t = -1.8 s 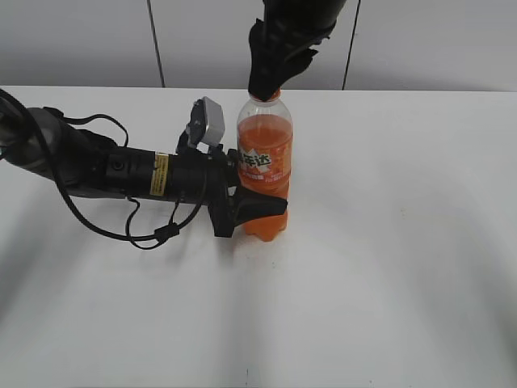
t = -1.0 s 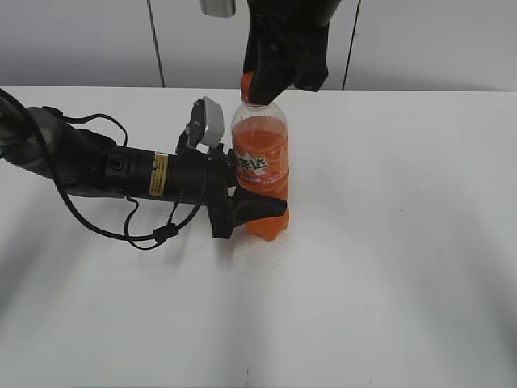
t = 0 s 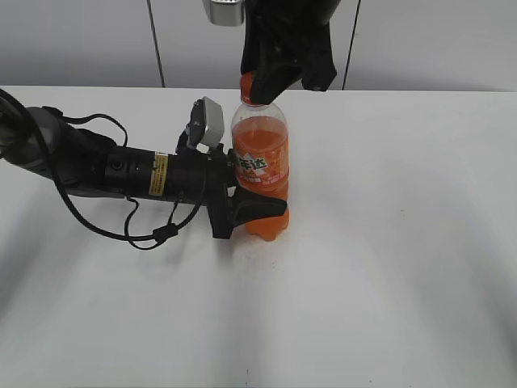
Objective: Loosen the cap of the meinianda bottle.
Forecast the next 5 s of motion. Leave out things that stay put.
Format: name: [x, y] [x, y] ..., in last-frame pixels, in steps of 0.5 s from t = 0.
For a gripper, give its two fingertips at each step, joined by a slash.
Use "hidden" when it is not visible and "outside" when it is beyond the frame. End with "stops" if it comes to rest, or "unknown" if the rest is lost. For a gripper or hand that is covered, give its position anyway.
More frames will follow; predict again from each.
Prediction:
orange bottle cap: [255, 86] [255, 86] [255, 86] [265, 84] [269, 82] stops
robot's right gripper: [257, 101]/[249, 80] [257, 101]/[248, 80] [257, 101]/[248, 79] [254, 103]/[244, 77] [247, 101]/[238, 72] [221, 36]/[239, 19] [245, 18]/[279, 19] [251, 43]/[287, 46] [257, 74]/[291, 77] [250, 75]/[285, 80] [247, 90]/[281, 94]

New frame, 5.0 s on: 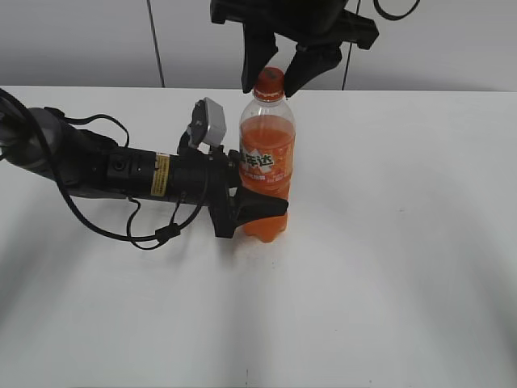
orange bottle cap: [269, 82] [268, 82] [268, 82] [267, 82] [265, 82] [263, 81] [262, 79] [261, 69] [266, 41] [335, 26] [380, 86]
robot's right gripper: [247, 90]/[281, 94] [248, 86]/[279, 90] [254, 88]/[278, 88] [256, 95]/[270, 83] [262, 98]/[264, 79] [262, 98]/[256, 78] [262, 98]/[255, 77] [262, 88]/[254, 67] [266, 61]/[265, 40] [330, 34]/[345, 20] [432, 108]/[451, 105]

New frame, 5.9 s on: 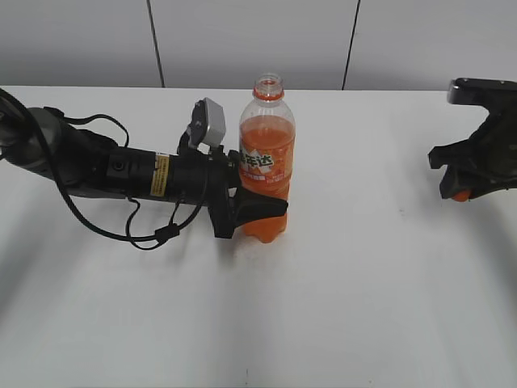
orange bottle cap: [460, 192] [455, 212] [451, 226] [444, 231] stops
robot's left gripper: [283, 187]/[289, 208] [283, 187]/[289, 208] [283, 187]/[289, 208] [283, 187]/[289, 207] [283, 187]/[289, 207] [285, 187]/[290, 215] [290, 133]/[294, 165] [291, 57]/[296, 93] outside [4, 52]/[58, 64] outside
robot's right gripper: [445, 198]/[464, 198] [440, 217]/[459, 218] [437, 233]/[456, 233] [430, 235]/[465, 236] [435, 212]/[473, 215] [450, 159]/[490, 162] [455, 153]/[496, 156] [477, 123]/outside [514, 92]/outside outside outside

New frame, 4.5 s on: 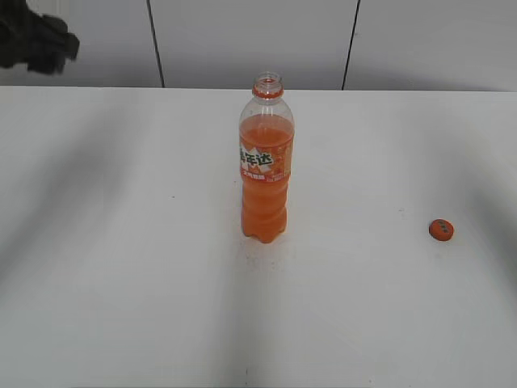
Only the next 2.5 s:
robot's left gripper: [1, 43]/[55, 55] outside outside outside stops

